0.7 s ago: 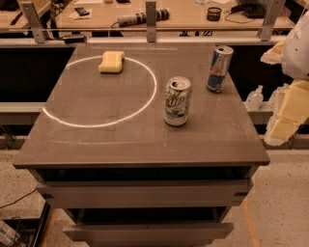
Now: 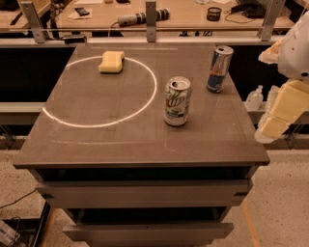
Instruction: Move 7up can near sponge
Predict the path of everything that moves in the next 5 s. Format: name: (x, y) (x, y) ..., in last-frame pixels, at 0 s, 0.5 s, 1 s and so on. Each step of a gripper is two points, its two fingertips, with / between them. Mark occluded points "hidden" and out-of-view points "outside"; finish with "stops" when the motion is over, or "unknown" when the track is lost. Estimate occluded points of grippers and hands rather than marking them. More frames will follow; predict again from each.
white and green 7up can: (178, 101) (178, 101) (178, 101) (178, 101) (178, 101) (178, 101) (177, 102) (177, 102) (177, 88) (170, 68) (150, 47)
robot gripper with yellow fingers: (261, 138)/(261, 121) (236, 132)/(238, 115) (211, 125)/(215, 108) (189, 118)/(194, 102) (173, 113)/(180, 96) (164, 115)/(171, 96) (163, 113)/(169, 95) (164, 107)/(169, 92) (164, 91)/(169, 79) (157, 69)/(162, 58) (137, 46)/(143, 37)

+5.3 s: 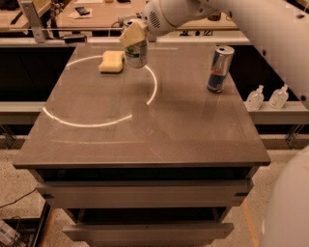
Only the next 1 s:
white and green 7up can: (135, 43) (126, 47) (124, 51)
robot gripper with yellow fingers: (122, 41)/(129, 33) (112, 44)/(120, 37) (110, 49)/(119, 41)

